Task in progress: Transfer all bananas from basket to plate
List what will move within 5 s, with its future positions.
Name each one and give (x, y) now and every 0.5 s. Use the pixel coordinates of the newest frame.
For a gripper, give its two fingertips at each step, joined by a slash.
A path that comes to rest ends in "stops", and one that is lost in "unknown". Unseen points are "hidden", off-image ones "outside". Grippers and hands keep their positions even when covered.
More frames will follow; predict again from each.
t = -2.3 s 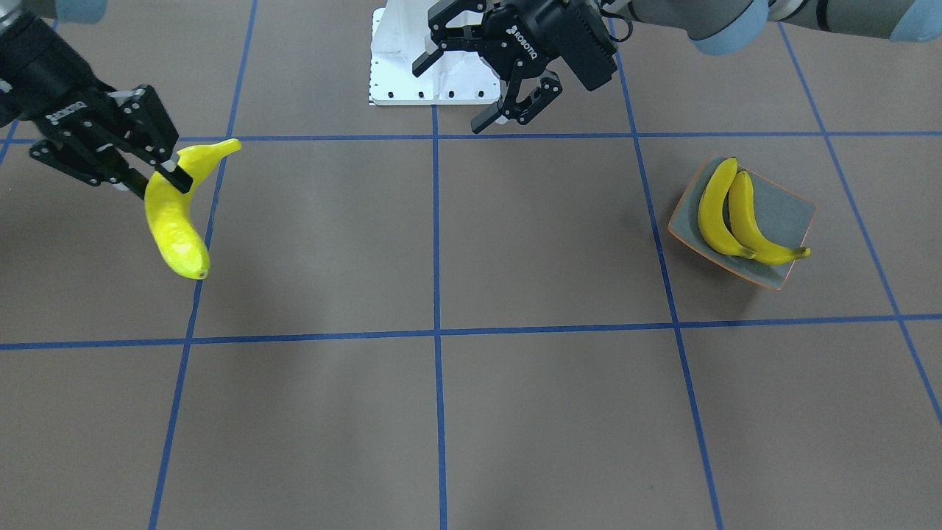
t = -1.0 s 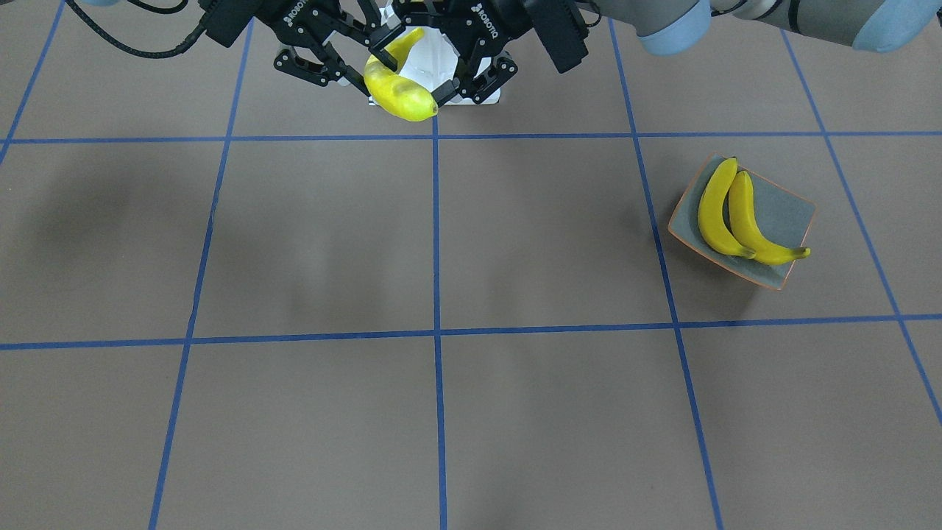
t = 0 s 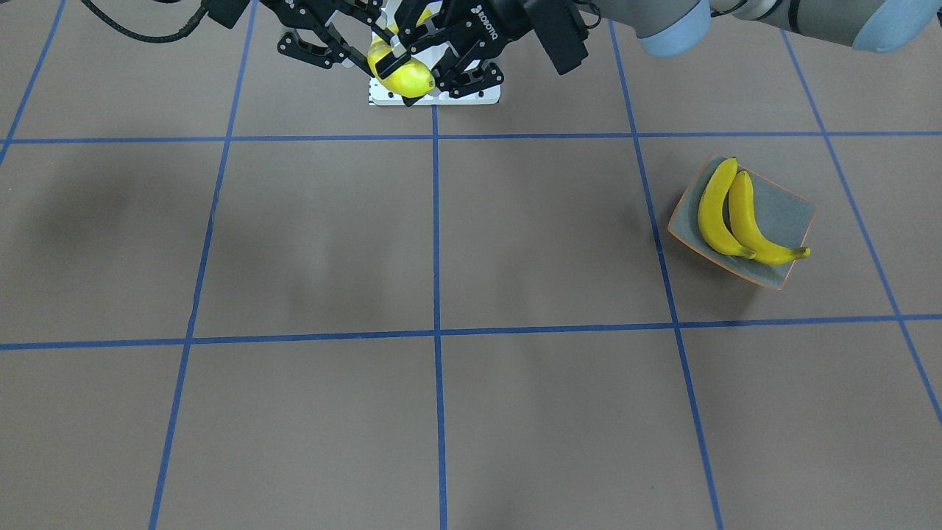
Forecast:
yellow banana: (400, 65) (400, 63) (456, 87) (517, 114) (579, 140) (630, 165) (680, 190) (709, 208) (712, 220) stops
robot's left gripper: (405, 100)/(383, 76) (405, 100)/(383, 76) (424, 114)/(403, 92) (506, 154)/(487, 139) (594, 183)/(577, 176) (649, 220)/(632, 217) (710, 231)/(692, 228) (719, 243)/(700, 239) (731, 247)/(695, 239) (808, 239)/(766, 224) (822, 242)/(777, 225)
robot's right gripper: (407, 47)/(386, 72) (410, 33)/(388, 62) (369, 32)/(322, 87) (266, 184)/(213, 208) (113, 268)/(52, 284) outside outside outside outside outside outside

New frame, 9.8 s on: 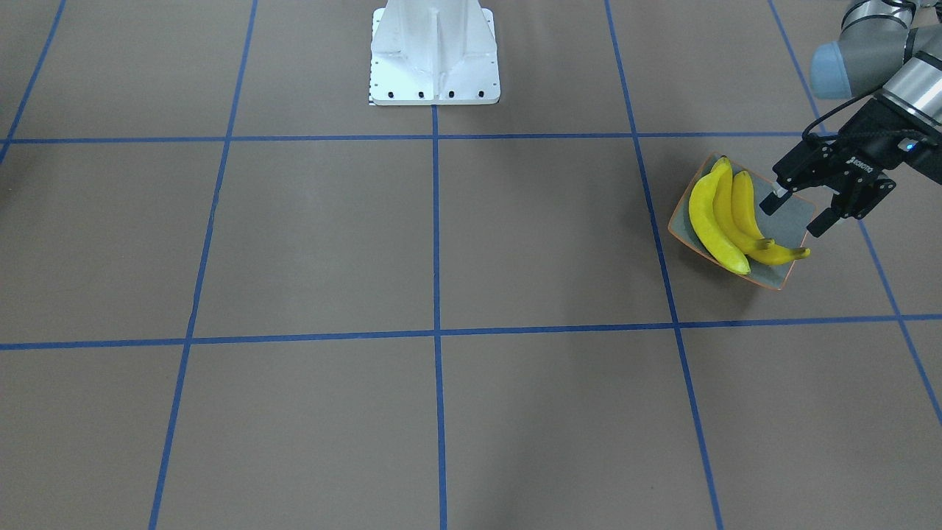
yellow banana with dark tip: hidden hidden hidden hidden hidden (252, 227) (301, 193) (360, 153) (403, 121) (416, 106) (427, 94)
robot's left gripper: (810, 233)/(766, 212) (808, 233)/(764, 211) (786, 228)/(741, 203) (680, 218)/(637, 181) (591, 196)/(548, 153) (543, 177)/(500, 130) (497, 153)/(452, 102) (468, 144)/(423, 94) (468, 149)/(423, 100) (468, 149)/(423, 100) (456, 137)/(415, 89)
robot's right gripper: outside outside outside outside outside (166, 293)/(159, 290) (294, 210)/(282, 215) (356, 184)/(340, 190) (384, 163)/(367, 168) (409, 137)/(390, 144) (415, 134)/(396, 141)

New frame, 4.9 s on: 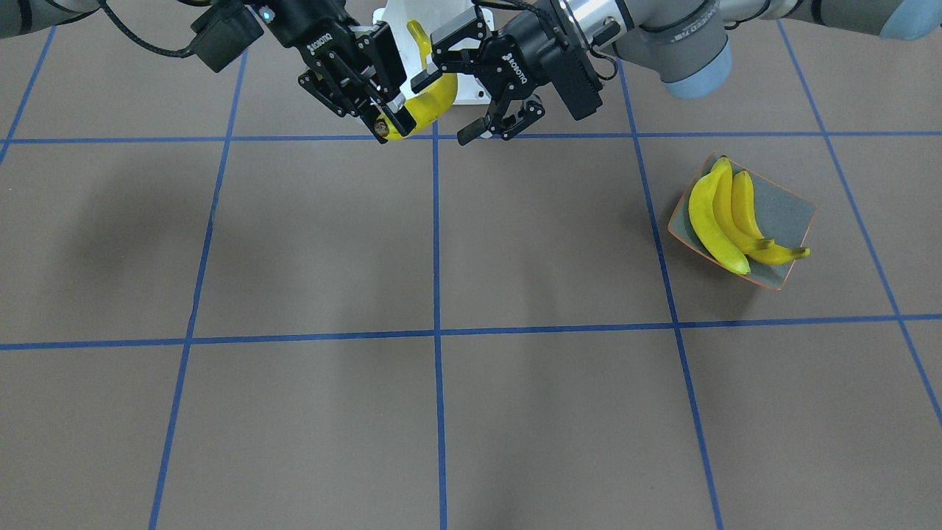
yellow banana with dark tip: (427, 94) (427, 95) (428, 95) (450, 101) (530, 122) (609, 142) (682, 167) (718, 191) (739, 212) stops
robot's left gripper: (459, 140)/(417, 91) (445, 127)/(409, 85) (434, 119)/(414, 96) (440, 122)/(422, 103) (513, 138)/(498, 122) (610, 162)/(595, 145) (689, 183)/(674, 167) (738, 214)/(725, 198) (755, 227)/(744, 211) (766, 240)/(747, 213) (824, 250)/(782, 209)
robot's right gripper: (415, 134)/(396, 141) (416, 133)/(397, 140) (416, 132)/(397, 140) (408, 124)/(359, 147) (309, 180)/(257, 194) (179, 249)/(121, 254) outside outside outside outside outside

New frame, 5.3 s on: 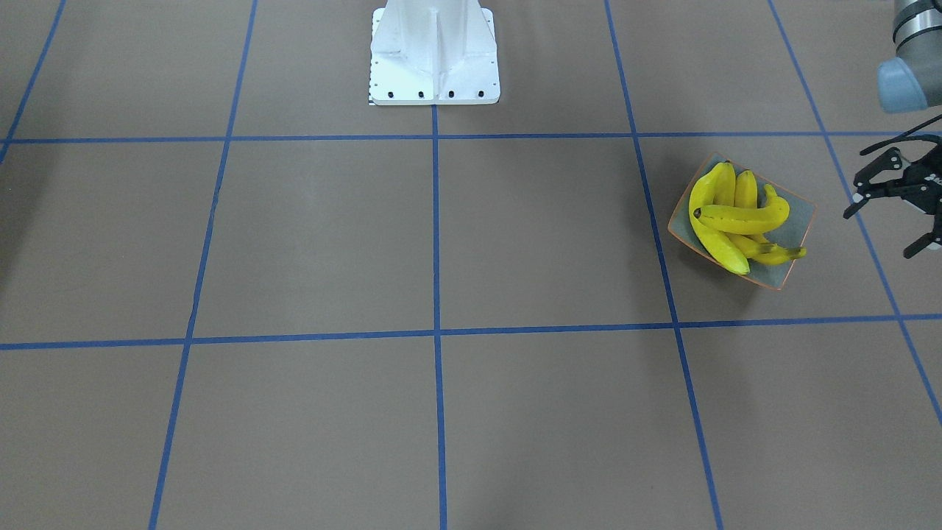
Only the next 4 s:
robot's left gripper: (903, 253)/(848, 218) outside/(894, 220) outside outside outside outside outside outside outside

